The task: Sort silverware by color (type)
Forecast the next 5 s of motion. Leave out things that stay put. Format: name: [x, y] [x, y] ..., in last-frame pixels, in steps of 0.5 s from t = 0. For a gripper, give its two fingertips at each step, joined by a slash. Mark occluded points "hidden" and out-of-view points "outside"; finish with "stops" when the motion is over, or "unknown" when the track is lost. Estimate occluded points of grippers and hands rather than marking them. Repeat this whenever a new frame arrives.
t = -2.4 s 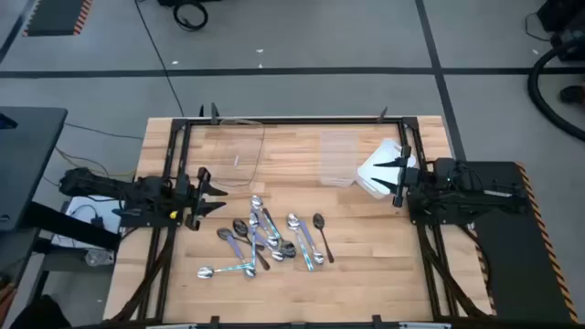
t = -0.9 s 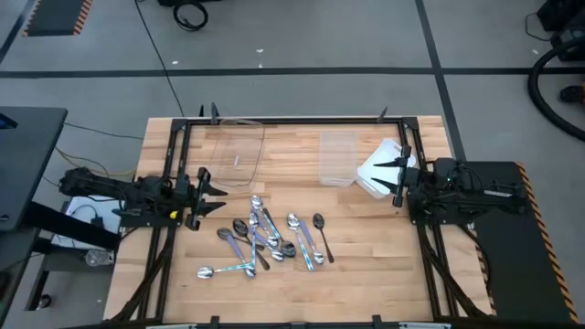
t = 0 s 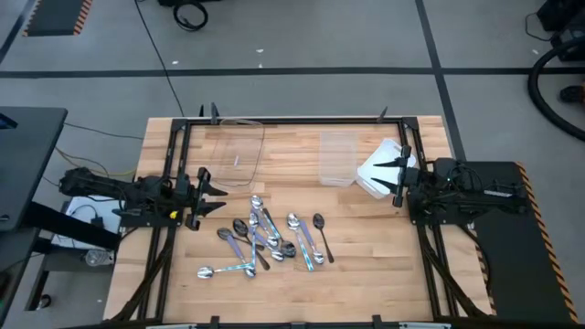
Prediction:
robot's left gripper: [228, 194]/[226, 203] [228, 194]/[226, 203] [224, 190]/[221, 199] [226, 186]/[224, 194] [239, 189]/[239, 197] [248, 197]/[249, 209] [248, 204]/[249, 214] [248, 203]/[249, 212] [246, 203]/[248, 213] [245, 206]/[247, 216] [245, 211]/[246, 221]
robot's right gripper: [371, 178]/[373, 165] [371, 178]/[373, 165] [375, 170]/[379, 156] [379, 172]/[379, 159] [374, 187]/[370, 175] [346, 187]/[347, 177] [329, 196]/[332, 186] [320, 209]/[325, 199] [319, 228]/[326, 219] [319, 239]/[328, 231] [323, 239]/[323, 239]

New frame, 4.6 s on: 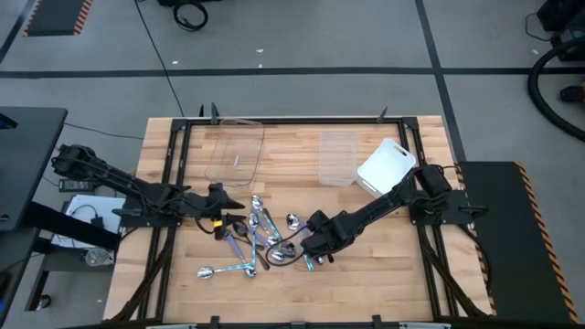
black spoon: [323, 237] [324, 239] [328, 229] [329, 221] hidden hidden [337, 162] [335, 163] [335, 163] hidden hidden
robot's left gripper: [245, 208]/[246, 218] [245, 211]/[245, 221] [245, 209]/[246, 219] [245, 209]/[246, 219] [244, 209]/[245, 219] [243, 208]/[244, 218] [243, 208]/[244, 218] [243, 208]/[244, 218] [238, 208]/[241, 219] [241, 219]/[245, 229] [225, 246]/[230, 256]
robot's right gripper: [320, 239]/[327, 233] [324, 239]/[324, 238] [325, 227]/[325, 227] [326, 198]/[326, 198] [334, 158]/[335, 158] [337, 153]/[337, 153] [339, 159]/[339, 159] [335, 161]/[339, 159] [324, 156]/[330, 152] [318, 159]/[323, 152] [306, 185]/[308, 176]

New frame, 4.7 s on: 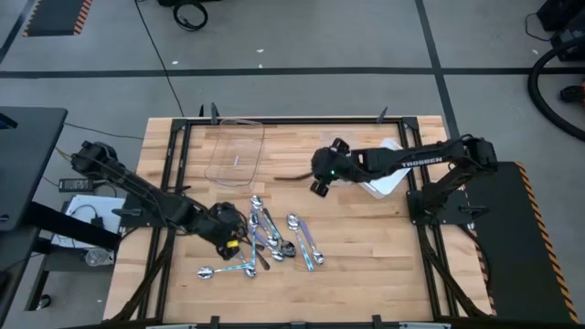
spoon with blue patterned handle: [225, 271] [225, 271] [225, 271] [225, 271] [224, 269] [224, 266] hidden hidden [235, 163] [238, 157] [234, 164]
robot's left gripper: [239, 231]/[243, 242] [219, 251]/[225, 260] [225, 263]/[230, 273] [219, 267]/[222, 277] [219, 271]/[220, 272] [219, 262]/[219, 263] [231, 230]/[232, 231] [237, 200]/[238, 201] [237, 173]/[238, 174] [238, 157]/[239, 158] [229, 164]/[230, 165]
robot's right gripper: [311, 171]/[315, 162] [306, 194]/[308, 184] [309, 197]/[311, 188] [307, 199]/[308, 190] [307, 202]/[308, 193] [310, 205]/[312, 196] [310, 217]/[312, 208] [316, 220]/[318, 212] [320, 223]/[323, 214] [320, 222]/[322, 213] [313, 221]/[314, 211]

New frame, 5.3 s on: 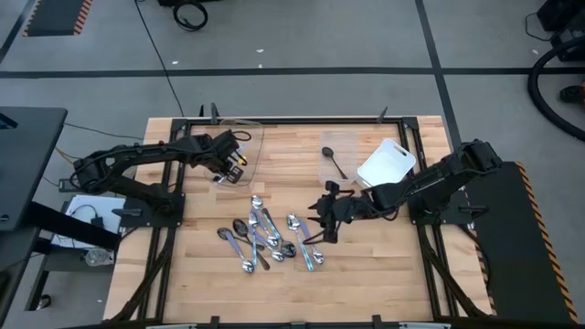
spoon with blue patterned handle: [300, 241] [300, 241] [300, 241] [300, 241] [300, 241] [300, 241] [300, 241] [300, 241] [302, 241] [301, 237] [296, 224]
spoon with purple handle: [312, 243] [312, 243] [312, 243] [312, 243] [312, 243] [312, 243] [312, 243] [312, 243] [315, 241] [321, 233] [323, 231]
robot's left gripper: [228, 168]/[229, 169] [230, 168]/[234, 171] [256, 162]/[259, 169] [264, 191]/[266, 199] [282, 212]/[282, 221] [296, 228]/[293, 236] [301, 233]/[297, 240] [300, 235]/[296, 242] [295, 237]/[294, 238] [295, 234]/[294, 235] [293, 222]/[292, 223]
robot's right gripper: [308, 218]/[308, 208] [305, 212]/[306, 203] [311, 214]/[312, 205] [320, 214]/[322, 206] [327, 218]/[330, 210] [345, 214]/[349, 206] [350, 210]/[354, 202] stops

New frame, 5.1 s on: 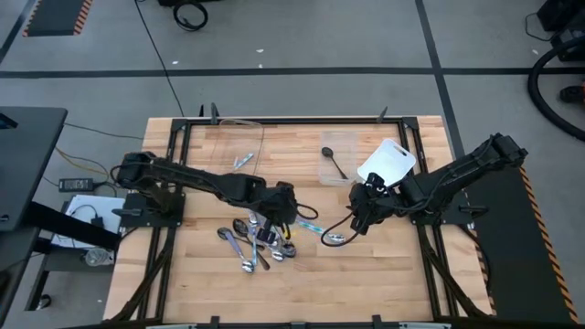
spoon with blue patterned handle: [295, 221] [290, 198] [269, 175] [249, 152] [240, 151] [236, 152] [235, 155] [234, 160] stops
robot's left gripper: [290, 219]/[290, 220] [282, 197]/[282, 198] [266, 162]/[266, 163] [246, 149]/[246, 150] [238, 153]/[238, 154] [235, 155]/[236, 156] [234, 160]/[235, 161] [234, 165]/[239, 169] [243, 154]/[248, 161] [256, 154]/[260, 162] [267, 179]/[270, 188]
robot's right gripper: [347, 208]/[350, 199] [339, 207]/[342, 199] [329, 203]/[331, 194] [327, 202]/[329, 193] [325, 208]/[326, 199] [323, 209]/[324, 200] [323, 212]/[324, 203] [323, 212]/[323, 203] [323, 213]/[324, 204] [326, 215]/[326, 207] [332, 220]/[333, 212]

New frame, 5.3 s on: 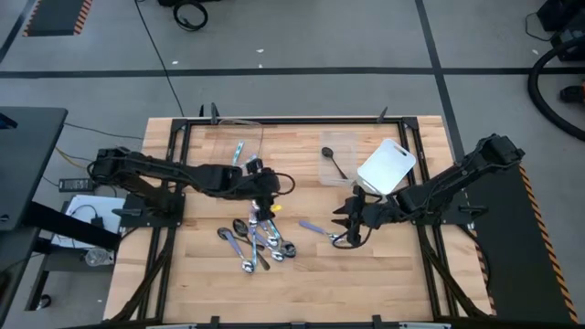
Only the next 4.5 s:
spoon with purple handle: [323, 231] [323, 231] [323, 231] [323, 231] [325, 225] [329, 215] [335, 205] hidden hidden [386, 173]
robot's left gripper: [277, 186]/[279, 196] [285, 205]/[284, 216] [272, 224]/[270, 234] [273, 238]/[271, 248] [272, 238]/[270, 248] [270, 235]/[269, 246] [270, 235]/[269, 245] [270, 235]/[269, 245] [275, 224]/[276, 235] [276, 224]/[276, 234]
robot's right gripper: [331, 221]/[333, 214] [320, 227]/[322, 219] [316, 235]/[318, 226] [321, 239]/[325, 229] [323, 238]/[324, 235] [326, 231]/[327, 229] [339, 203]/[340, 201] [370, 174]/[372, 172] [385, 161]/[387, 160] [386, 171]/[388, 171]

